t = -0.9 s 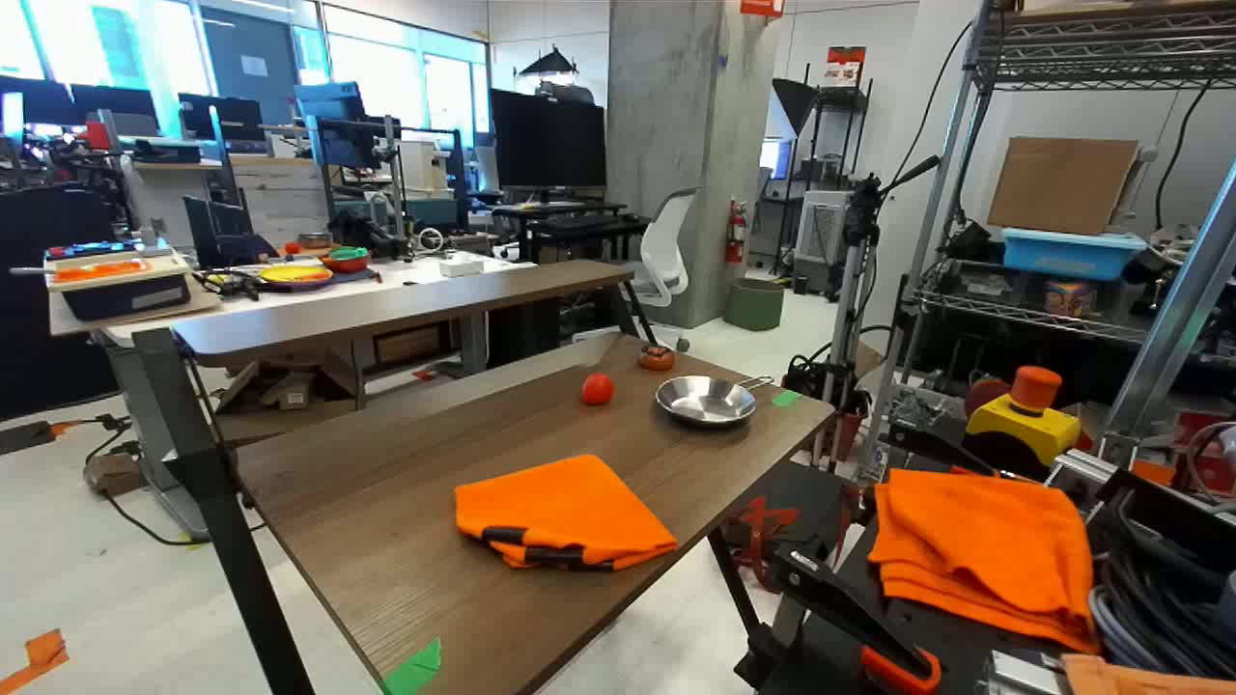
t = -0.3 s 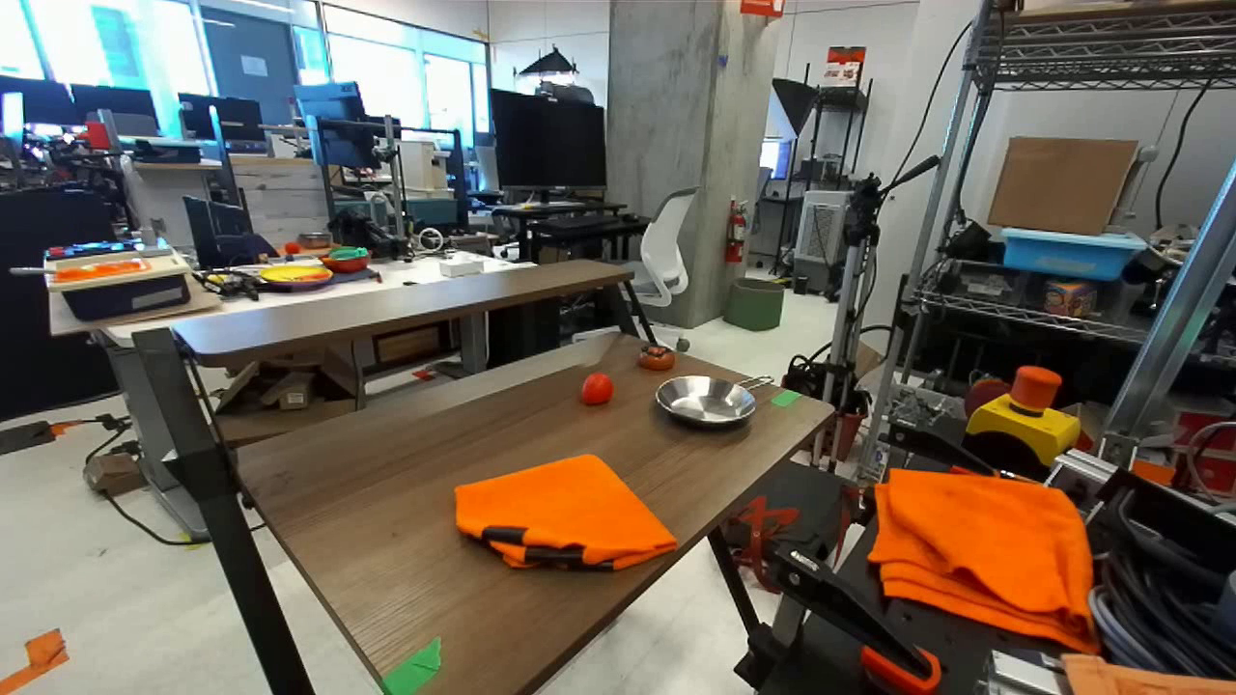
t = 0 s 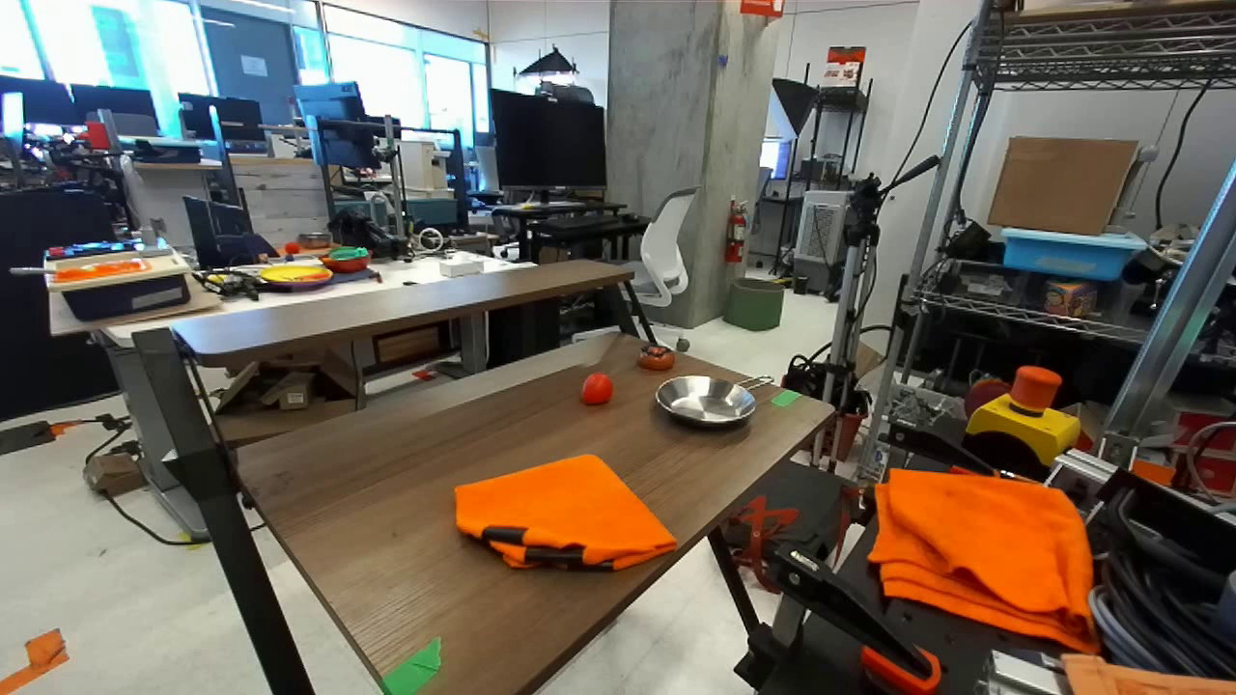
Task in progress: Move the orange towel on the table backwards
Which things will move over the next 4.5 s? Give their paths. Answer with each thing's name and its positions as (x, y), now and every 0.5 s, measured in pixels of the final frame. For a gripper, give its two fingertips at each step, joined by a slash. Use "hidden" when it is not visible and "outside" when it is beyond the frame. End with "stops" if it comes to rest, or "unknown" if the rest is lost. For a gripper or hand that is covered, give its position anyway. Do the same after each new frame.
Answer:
orange towel with black stripes: (562, 514) (562, 514) (562, 514) (562, 514) (562, 514) (562, 514) (555, 508) (537, 497) (519, 487) (501, 477)
gripper: outside outside (892, 152)/(802, 174) (796, 264)/(707, 304) (652, 369)/(559, 403) (611, 442)/(522, 472) (622, 483)/(545, 520) (575, 472)/(498, 504) (531, 398)/(452, 411) (538, 366)/(455, 378)

